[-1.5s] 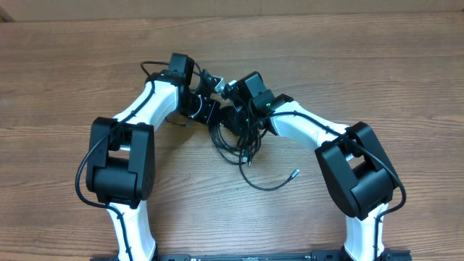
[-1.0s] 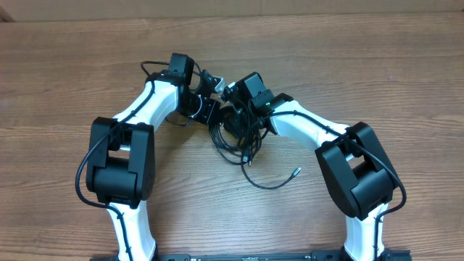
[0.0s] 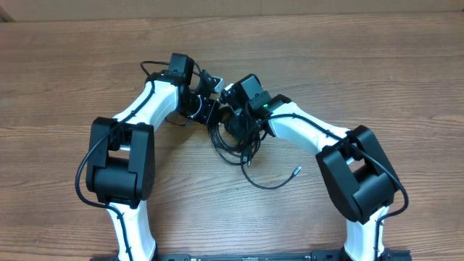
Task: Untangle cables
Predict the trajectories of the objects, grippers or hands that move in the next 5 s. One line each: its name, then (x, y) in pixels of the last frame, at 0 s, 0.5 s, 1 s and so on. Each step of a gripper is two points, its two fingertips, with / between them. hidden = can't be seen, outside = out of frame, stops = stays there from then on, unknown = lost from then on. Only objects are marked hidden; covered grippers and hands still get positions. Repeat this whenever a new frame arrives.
robot's right gripper: (228, 129)/(242, 117) (225, 134)/(240, 121) (224, 132)/(239, 119) (225, 131)/(240, 118) (227, 132)/(242, 117) (229, 136)/(243, 122) (226, 144)/(234, 135) (229, 141)/(235, 135) (235, 137)/(235, 137) (245, 120)/(245, 120) (274, 138)/(275, 137)

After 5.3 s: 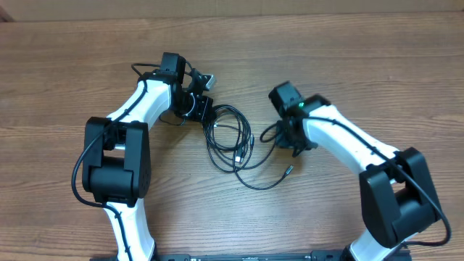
robot's right gripper: (287, 141)/(299, 142) (257, 121)/(263, 121) (235, 136)/(249, 133) (226, 141)/(242, 137) (226, 142)/(242, 138) (226, 142)/(243, 138) (226, 145)/(243, 140) (222, 134)/(238, 129) (224, 137)/(236, 132) (221, 138)/(237, 131) (228, 138)/(235, 135)

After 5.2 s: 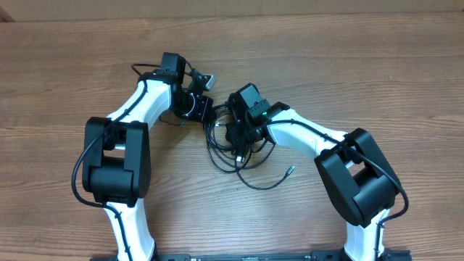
robot's right gripper: (228, 138)/(235, 136) (232, 137)/(232, 137) (239, 137)/(239, 137) (246, 131)/(255, 130) (232, 128)/(240, 122) (238, 131)/(240, 130) (239, 132)/(239, 132) (245, 137)/(245, 137) (253, 134)/(253, 134) (257, 130)/(257, 130) (284, 133)/(284, 133)

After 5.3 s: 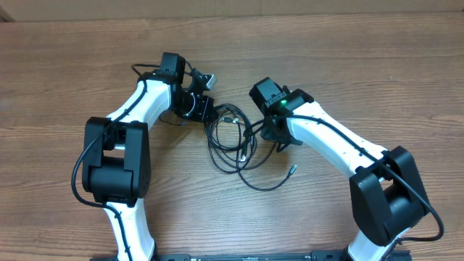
robot's left gripper: (216, 116)/(217, 116) (216, 116)/(217, 116) (216, 116)/(217, 116) (216, 116)/(217, 116) (211, 115)/(222, 117) (205, 114)/(228, 117) (201, 114)/(224, 117) (201, 114)/(223, 117) (195, 116)/(210, 118) (195, 116)/(204, 117) (198, 119)/(206, 119)
robot's right gripper: (282, 136)/(282, 136) (267, 146)/(268, 146) (257, 146)/(285, 165) (255, 143)/(283, 162) (263, 123)/(292, 141) (279, 106)/(306, 126) (278, 119)/(300, 136) (267, 138)/(283, 151) (257, 165)/(269, 172) (252, 171)/(265, 179) (251, 170)/(264, 179)

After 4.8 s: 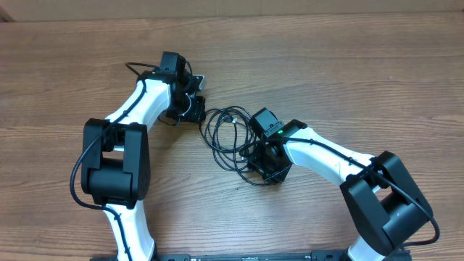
tangled black cables: (233, 141) (235, 141) (237, 142) (239, 144) (243, 149) (236, 153) stops
robot's left gripper: (198, 116)/(204, 117) (205, 124)/(211, 125) (207, 123)/(208, 123) (213, 128)/(213, 128) (213, 132)/(214, 132) (206, 136)/(206, 136) (205, 140)/(205, 140) (203, 140)/(204, 140) (198, 139)/(198, 139) (198, 136)/(198, 136) (202, 133)/(202, 133)
robot's right gripper: (252, 171)/(265, 179) (249, 169)/(263, 178) (257, 168)/(272, 178) (238, 140)/(266, 151) (244, 135)/(276, 140) (247, 133)/(279, 138) (248, 135)/(280, 139) (245, 138)/(276, 140) (245, 146)/(276, 145) stops

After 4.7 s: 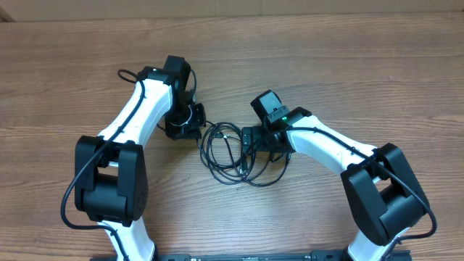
tangled black cables: (233, 154) (233, 154) (233, 153) (225, 142) (212, 123) (210, 125) (213, 126) (215, 127) stops
robot's left gripper: (200, 137)/(200, 137) (202, 133)/(202, 133) (205, 129)/(206, 129) (202, 104)/(202, 104) (197, 96)/(197, 96) (197, 99)/(197, 99) (208, 102)/(208, 102) stops
robot's right gripper: (245, 146)/(276, 145) (245, 146)/(276, 145) (245, 146)/(276, 145) (239, 146)/(263, 144) (224, 131)/(254, 127) (220, 128)/(250, 121) (225, 122)/(257, 116) (238, 122)/(270, 119) (236, 123)/(268, 120) (224, 124)/(254, 120) (226, 122)/(256, 117)

